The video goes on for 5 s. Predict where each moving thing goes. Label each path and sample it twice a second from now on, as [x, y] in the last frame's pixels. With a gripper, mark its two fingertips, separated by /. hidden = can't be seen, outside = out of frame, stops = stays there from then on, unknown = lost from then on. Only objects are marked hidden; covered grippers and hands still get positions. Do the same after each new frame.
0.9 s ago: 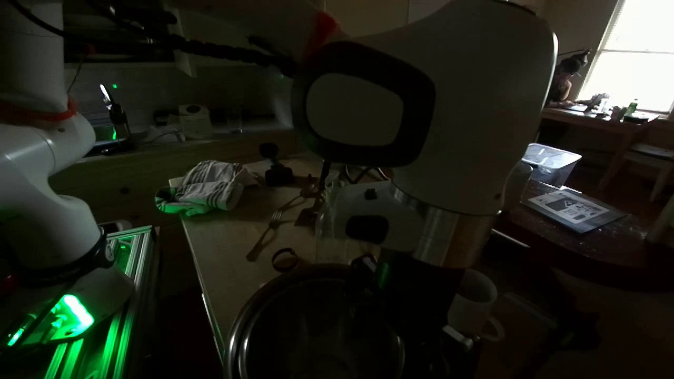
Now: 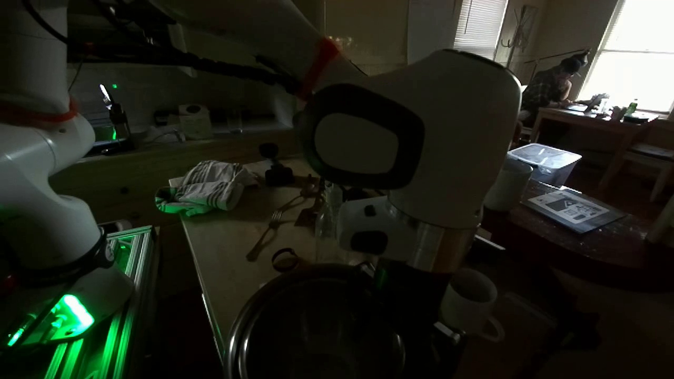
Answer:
small steel mixing bowl: [321, 339] [321, 339] [330, 337] [335, 338] [336, 346] [333, 342] [340, 333] [347, 313] [357, 276] [372, 218] [365, 141]
black two-finger gripper: [375, 356]/[409, 378] [382, 368]/[399, 378] [394, 378]/[399, 378] [398, 378]/[403, 378] [396, 374]/[402, 378] [386, 368]/[391, 375] [390, 354]/[396, 361] [397, 319]/[403, 326] [406, 257]/[412, 264] [415, 168]/[423, 174] [397, 75]/[404, 79]

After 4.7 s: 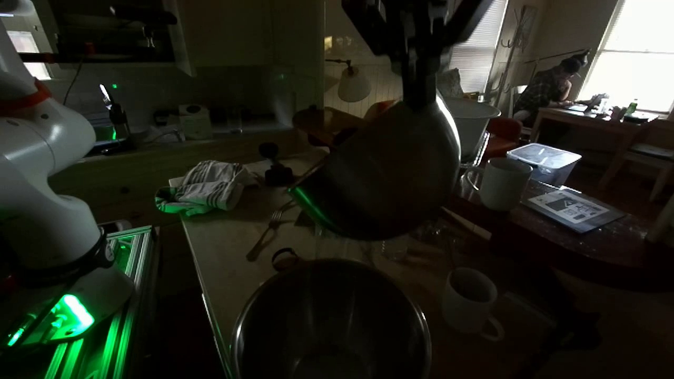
small steel mixing bowl: [379, 172] [352, 114] [324, 92] [301, 118] [299, 122] [287, 132] [274, 149] [271, 165] [272, 169] [283, 176] [294, 181]
black two-finger gripper: [416, 103]/[423, 108] [380, 51]/[386, 54] [349, 36]/[354, 38] [328, 72]/[334, 73] [328, 77]/[333, 78] [317, 95]/[321, 97] [306, 117]/[310, 118] [304, 137]/[308, 138] [303, 144]/[307, 145] [314, 153]/[318, 154] [325, 160]/[329, 161]

